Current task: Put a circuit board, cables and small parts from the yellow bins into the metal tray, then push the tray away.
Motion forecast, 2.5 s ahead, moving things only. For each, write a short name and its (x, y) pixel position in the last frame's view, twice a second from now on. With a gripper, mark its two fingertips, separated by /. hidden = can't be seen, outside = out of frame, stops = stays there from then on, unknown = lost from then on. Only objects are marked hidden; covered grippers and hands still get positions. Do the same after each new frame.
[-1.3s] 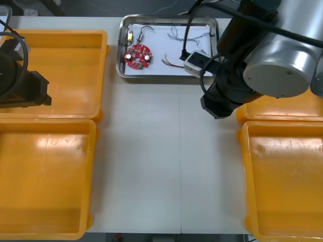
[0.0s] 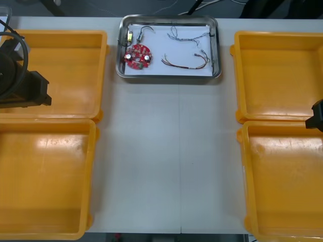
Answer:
right gripper: (307, 127)/(306, 122) (311, 132)/(310, 126) (313, 132)/(312, 127) (313, 131)/(312, 125) (310, 130)/(310, 125) (310, 130)/(309, 125)

